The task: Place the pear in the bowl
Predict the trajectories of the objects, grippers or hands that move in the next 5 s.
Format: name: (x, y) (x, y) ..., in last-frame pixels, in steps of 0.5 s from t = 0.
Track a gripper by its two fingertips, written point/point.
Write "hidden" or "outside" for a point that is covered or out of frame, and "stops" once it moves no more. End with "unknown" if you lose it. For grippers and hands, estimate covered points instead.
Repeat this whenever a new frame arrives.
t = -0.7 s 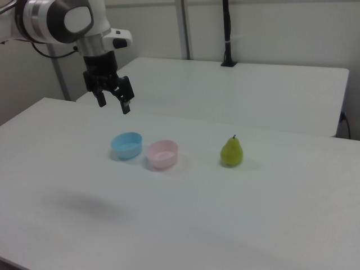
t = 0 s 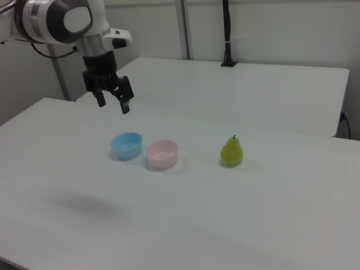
green pear: (232, 152) (232, 152) (232, 152) (232, 152) (232, 152) (230, 149) (224, 140) (218, 130) (193, 133) (165, 139) (164, 146)
gripper: (126, 112)/(105, 107) (133, 115)/(110, 110) (169, 120)/(146, 114) (212, 134)/(190, 129) (236, 145)/(215, 140) (241, 154)/(220, 148) (239, 151)/(225, 147) (235, 129)/(220, 126) (189, 135)/(175, 131) (173, 140)/(159, 136) (172, 143)/(159, 139)

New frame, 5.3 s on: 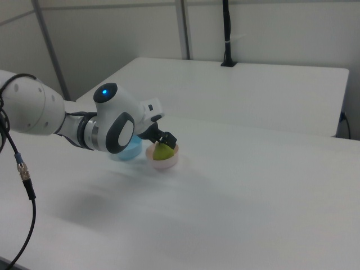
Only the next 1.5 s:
gripper: (173, 147)/(157, 142) (171, 139)/(152, 133) (160, 123)/(141, 117) (140, 116)/(121, 110)

